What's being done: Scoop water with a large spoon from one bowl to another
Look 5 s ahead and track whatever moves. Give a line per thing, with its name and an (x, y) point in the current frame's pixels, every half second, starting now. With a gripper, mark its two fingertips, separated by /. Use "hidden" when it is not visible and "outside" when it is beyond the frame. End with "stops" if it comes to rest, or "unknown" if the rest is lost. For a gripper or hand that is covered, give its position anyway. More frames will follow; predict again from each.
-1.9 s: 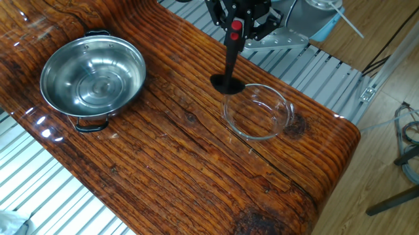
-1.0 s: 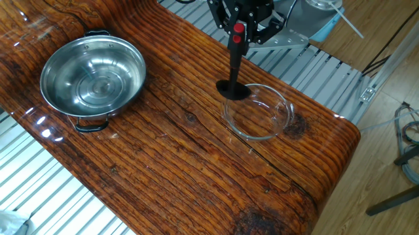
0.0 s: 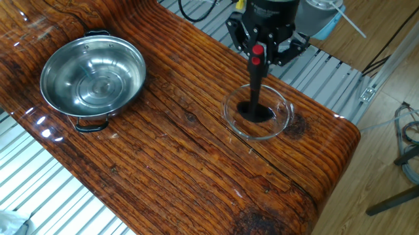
black ladle with red-tipped handle: (255, 86) (261, 95) (256, 95) (257, 94) (259, 92) (262, 90) (265, 91) (263, 89) (257, 88) (255, 89) (253, 90)
gripper: (258, 66)/(258, 66) (262, 74)/(262, 74) (255, 74)/(255, 74) (255, 72)/(254, 72) (254, 70)/(253, 70) (254, 67)/(253, 67) (255, 66)/(255, 67) (252, 65)/(251, 65) (245, 63)/(245, 64) (242, 64)/(242, 64) (239, 66)/(239, 66)

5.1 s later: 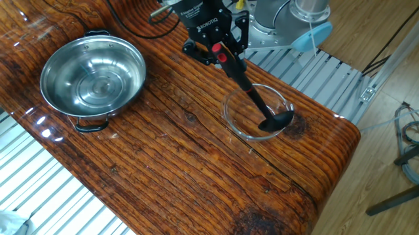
black ladle with red-tipped handle: (252, 91) (245, 89) (237, 87) (231, 79) (219, 68) (196, 53) (177, 56) (177, 63) (177, 70) (174, 80) (171, 90)
gripper: (239, 66)/(238, 67) (233, 67)/(232, 67) (229, 65)/(229, 65) (224, 57)/(223, 57) (211, 47)/(210, 47) (190, 35)/(190, 34) (173, 41)/(172, 41) (173, 49)/(172, 49) (172, 58)/(172, 57) (166, 74)/(165, 74) (159, 93)/(158, 92)

